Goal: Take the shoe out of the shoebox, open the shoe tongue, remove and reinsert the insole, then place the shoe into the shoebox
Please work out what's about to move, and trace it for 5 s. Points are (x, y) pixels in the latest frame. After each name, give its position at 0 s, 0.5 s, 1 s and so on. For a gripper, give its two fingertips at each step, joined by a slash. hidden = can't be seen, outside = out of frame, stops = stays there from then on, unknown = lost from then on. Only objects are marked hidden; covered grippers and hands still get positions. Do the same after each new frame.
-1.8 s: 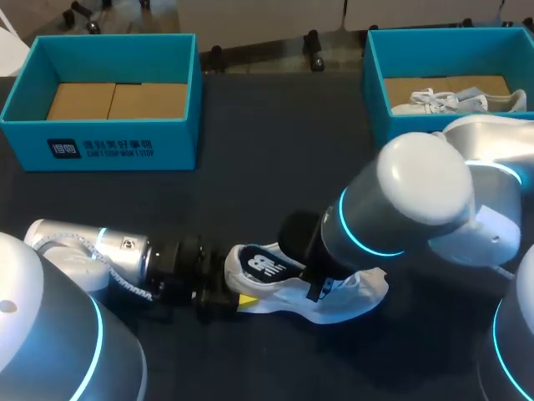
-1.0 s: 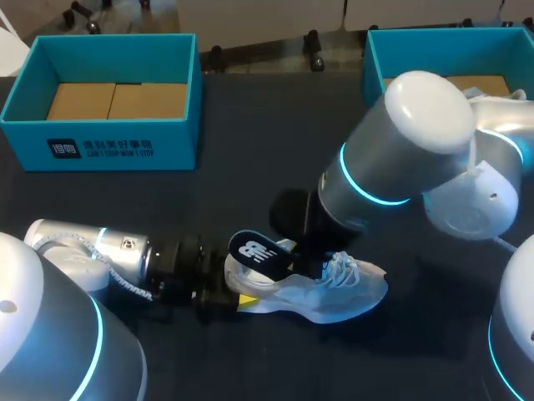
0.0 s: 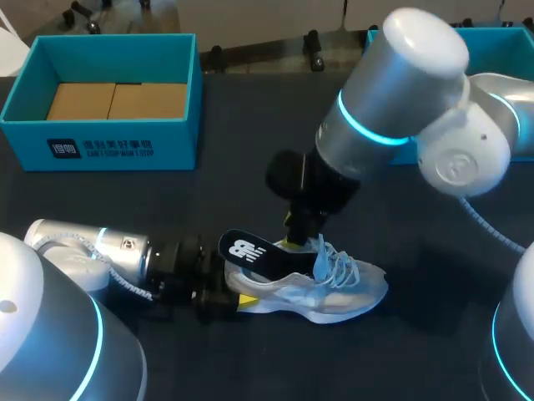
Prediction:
robot's right gripper: (288, 247)/(290, 230) (279, 246)/(280, 231) (276, 243)/(277, 232) (274, 240)/(273, 230) (268, 243)/(268, 241) (268, 238)/(268, 236) (263, 245)/(262, 236) (261, 249)/(260, 242) (258, 255)/(257, 251) (254, 261)/(254, 261) (261, 253)/(260, 252)

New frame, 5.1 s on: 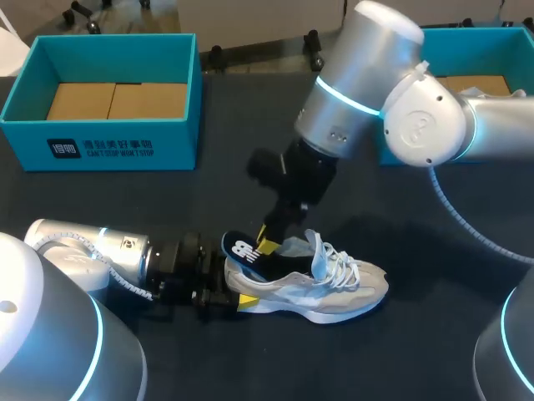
robot's right gripper: (263, 253)/(263, 247) (269, 244)/(266, 232) (266, 245)/(259, 233) (268, 245)/(259, 236) (265, 250)/(257, 245) (261, 252)/(259, 251) (260, 251)/(260, 250) (257, 250)/(256, 249) (260, 258)/(255, 254) (259, 267)/(255, 264) (257, 262)/(256, 261)

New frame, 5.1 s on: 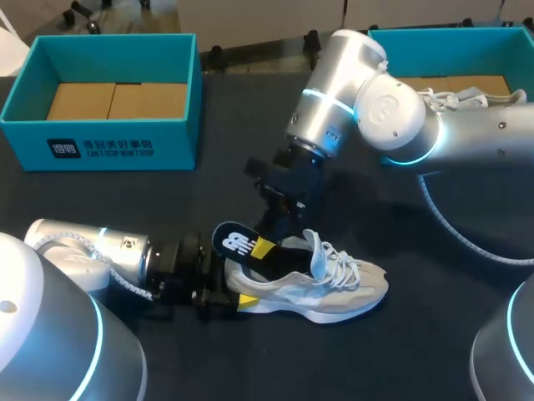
black insole with white logo: (285, 265) (272, 248) (271, 232) (293, 195) (305, 178) (321, 166) (342, 152) (350, 155) (364, 160) (376, 155) (384, 156)
robot's right gripper: (255, 258)/(254, 257) (247, 238)/(247, 237) (245, 214)/(245, 213) (280, 176)/(279, 175) (290, 173)/(290, 172) (308, 151)/(307, 149) (325, 136)/(325, 135) (339, 138)/(338, 137) (350, 141)/(349, 140) (374, 128)/(374, 127) (387, 131)/(387, 130)

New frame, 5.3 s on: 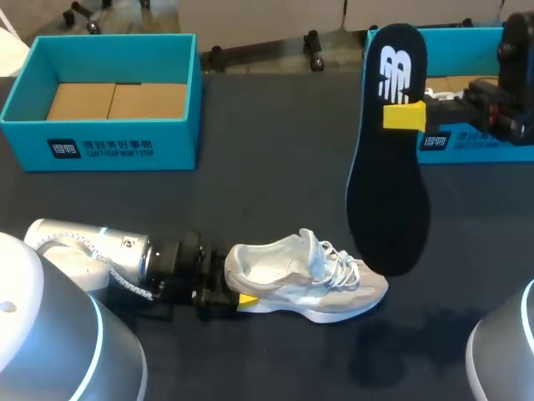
black insole with white logo: (390, 157) (376, 154) stops
robot's left gripper: (260, 265)/(258, 298) (260, 265)/(258, 298) (260, 264)/(258, 299) (254, 258)/(250, 296) (244, 255)/(233, 294) (243, 251)/(229, 290) (236, 253)/(220, 292) (237, 246)/(226, 285) (244, 242)/(235, 283) (249, 238)/(241, 280) (269, 224)/(265, 266)
robot's right gripper: (384, 119)/(383, 119) (372, 115)/(372, 115) stops

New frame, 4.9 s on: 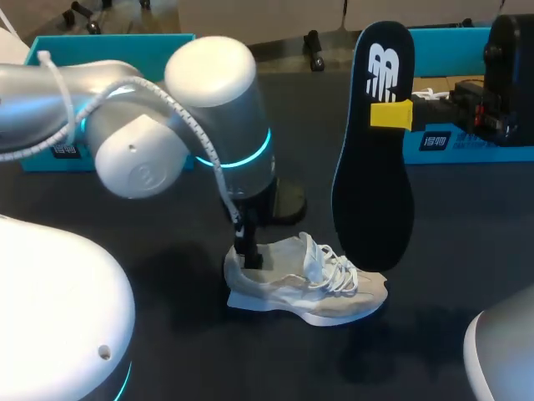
white and beige sneaker: (305, 283) (305, 283) (305, 282) (304, 280) (298, 279) (282, 282) (264, 285) (253, 297) (258, 300) (267, 301) (273, 300)
robot's left gripper: (264, 224)/(258, 266) (286, 232)/(284, 272) (287, 242)/(287, 267) (287, 253)/(287, 256) (283, 247)/(282, 250) (280, 246)/(278, 248) (269, 249)/(267, 251) (264, 262)/(261, 262) (276, 268)/(273, 268) (281, 272)/(278, 272) (294, 275)/(291, 276)

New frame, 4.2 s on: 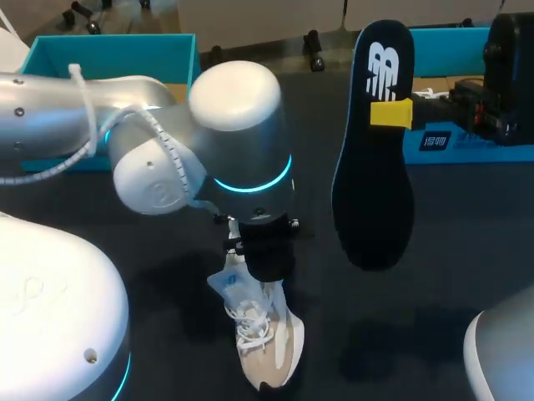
white and beige sneaker: (263, 302) (269, 301) (276, 299) stops
black insole with white logo: (375, 154) (375, 154) (375, 154) (375, 154) (375, 154) (375, 154) (375, 154) (380, 144) (384, 127) (389, 110) (392, 106)
robot's left gripper: (277, 270)/(274, 271) (287, 274)/(284, 274) (297, 274)/(294, 275) (315, 265)/(295, 268) (332, 223)/(289, 241) (314, 176)/(280, 209) (285, 137)/(269, 178) (260, 120)/(262, 162) (255, 116)/(259, 158) stops
robot's right gripper: (371, 115)/(370, 115) (371, 115)/(370, 115) (371, 115)/(370, 115) (371, 115)/(370, 115) (371, 115)/(370, 115) (371, 115)/(370, 115) (371, 115)/(370, 115) (386, 103)/(386, 103) (379, 81)/(378, 81) (380, 66)/(379, 67) (381, 68)/(380, 68)

